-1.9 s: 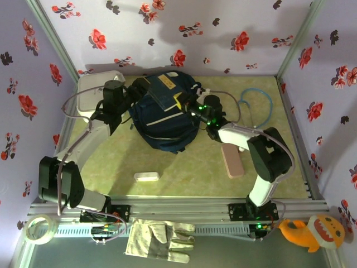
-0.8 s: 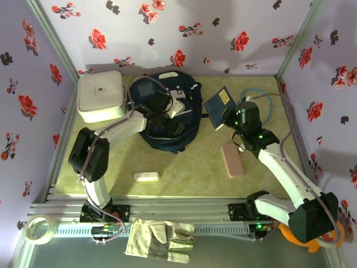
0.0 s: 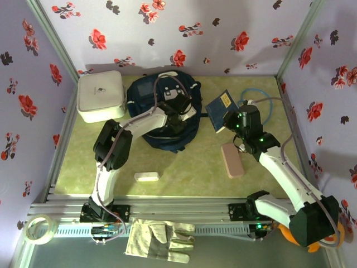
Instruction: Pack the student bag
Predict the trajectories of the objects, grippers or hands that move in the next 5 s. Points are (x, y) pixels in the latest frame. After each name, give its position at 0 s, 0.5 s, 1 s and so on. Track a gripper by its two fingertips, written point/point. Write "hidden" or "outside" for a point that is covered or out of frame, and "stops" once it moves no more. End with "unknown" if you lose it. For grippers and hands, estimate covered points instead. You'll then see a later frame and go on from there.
navy blue backpack: (165, 110) (166, 111) (167, 112) (169, 113) (170, 113) (171, 114) (171, 114) (172, 114) (173, 114) (172, 112) (171, 104)
dark blue book with yellow label: (222, 111) (224, 119) (201, 122) (192, 116) (183, 109) (177, 104) (177, 104) hidden hidden hidden hidden
robot's left gripper: (177, 122)/(178, 123) (174, 99)/(174, 99) (176, 97)/(176, 97) (179, 95)/(179, 95) (180, 96)/(180, 96) (179, 95)/(179, 95) (177, 96)/(178, 96) (153, 108)/(171, 110) (127, 121)/(144, 115) (136, 127)/(150, 121) (137, 126)/(148, 120)
robot's right gripper: (228, 115)/(229, 116) (231, 124)/(232, 124) (210, 127)/(211, 127) (195, 116)/(196, 117) (189, 116)/(190, 117) (179, 104)/(181, 109) (193, 110)/(197, 123) (219, 117)/(227, 131) (199, 119)/(210, 132) (190, 126)/(201, 135) (198, 106)/(208, 113)

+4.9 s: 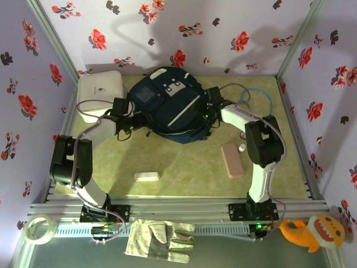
navy blue backpack: (171, 104) (172, 103) (172, 103) (172, 104) (178, 104) (182, 104) stops
robot's left gripper: (136, 127)/(149, 120) (141, 122)/(148, 117) (143, 123)/(147, 117) (147, 121)/(148, 120) (157, 120)/(157, 120) (163, 119)/(163, 119) stops
robot's right gripper: (196, 110)/(206, 117) (204, 103)/(215, 110) (203, 112)/(217, 120) (202, 114)/(215, 122) (187, 126)/(201, 130) (173, 137)/(178, 138) (174, 126)/(178, 127) (174, 126)/(178, 126) (180, 127)/(182, 128) (183, 130)/(189, 130) (184, 129)/(187, 129)

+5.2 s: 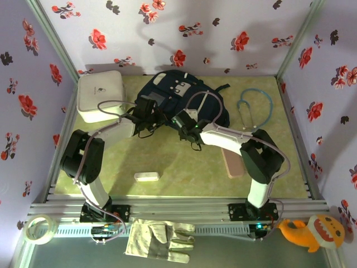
navy blue backpack: (183, 104) (182, 104) (182, 104) (181, 104) (176, 104) (171, 104) stops
robot's left gripper: (164, 119)/(164, 119) (163, 119)/(163, 119) (162, 119)/(162, 119) (160, 122)/(160, 122) (147, 121)/(159, 117) (149, 131)/(158, 124) (153, 132)/(158, 128) (156, 130)/(156, 130) stops
robot's right gripper: (188, 131)/(191, 131) (196, 133)/(200, 133) (200, 134)/(201, 134) (207, 135)/(207, 135) (186, 135)/(186, 135) (174, 135)/(174, 135) (174, 135)/(174, 135) (181, 135)/(181, 135) (190, 134)/(191, 134) (191, 134)/(192, 134) (203, 131)/(203, 131)

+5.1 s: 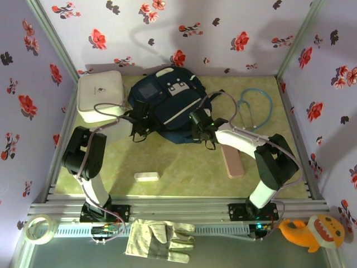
navy blue backpack: (170, 104) (165, 108) (163, 108) (164, 108) (164, 108) (164, 108) (164, 108) (164, 108) (163, 108) (164, 110) (164, 111)
robot's left gripper: (153, 128)/(156, 126) (134, 128)/(144, 120) (138, 138)/(145, 129) (142, 136)/(145, 132) (142, 135)/(144, 134) (135, 129)/(147, 124) (157, 126)/(167, 130) (164, 128)/(170, 132) (168, 130)/(169, 131) (164, 130)/(165, 132) (166, 126)/(172, 132)
robot's right gripper: (200, 132)/(201, 132) (169, 133)/(169, 132) (163, 133)/(163, 133) (165, 136)/(166, 136) (186, 133)/(186, 133) (178, 132)/(179, 132) (176, 131)/(176, 131) (176, 131)/(176, 131) (183, 129)/(183, 129) (195, 121)/(196, 121) (189, 126)/(189, 126)

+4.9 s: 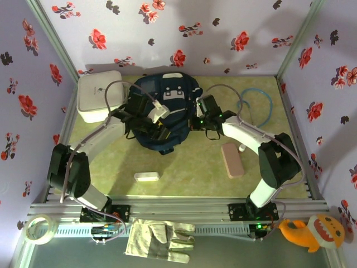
navy blue backpack: (164, 111) (162, 113) (162, 113) (161, 115) (161, 115) (162, 117) (162, 117) (163, 116) (162, 115) (161, 118) (161, 121)
robot's left gripper: (163, 127)/(169, 133) (173, 128)/(177, 131) (174, 129)/(174, 129) (164, 135)/(164, 135) (164, 134)/(164, 134) (161, 125)/(169, 133) (165, 127)/(172, 137) (169, 125)/(174, 135) (173, 127)/(174, 128) (167, 124)/(167, 124) (167, 126)/(168, 126)
robot's right gripper: (191, 124)/(191, 124) (186, 128)/(186, 128) (189, 127)/(189, 127) (192, 125)/(192, 125) (194, 120)/(194, 120) (202, 117)/(212, 119) (206, 120)/(222, 124) (206, 119)/(222, 124) (207, 119)/(223, 123) (197, 110)/(210, 115) (186, 102)/(194, 105)

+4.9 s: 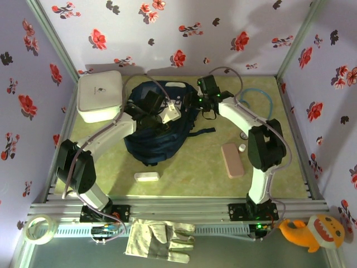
navy blue backpack: (161, 121) (161, 121) (161, 121) (161, 121) (161, 121) (161, 121) (161, 121) (163, 122) (164, 121) (166, 119) (167, 117)
robot's left gripper: (167, 126)/(167, 126) (168, 126)/(168, 127) (168, 126)/(168, 127) (168, 126)/(168, 127) (168, 126)/(168, 127) (168, 126)/(168, 127) (168, 126)/(168, 127) (169, 127)/(169, 127) (173, 126)/(173, 126) (179, 122)/(179, 122) (181, 118)/(181, 118)
robot's right gripper: (187, 102)/(196, 105) (184, 105)/(190, 106) (190, 108)/(195, 109) (189, 107)/(198, 109) (185, 108)/(193, 110) (187, 108)/(190, 109) (189, 107)/(191, 107) (191, 110)/(192, 110) (191, 119)/(191, 119) (188, 126)/(188, 126) (182, 130)/(184, 130)

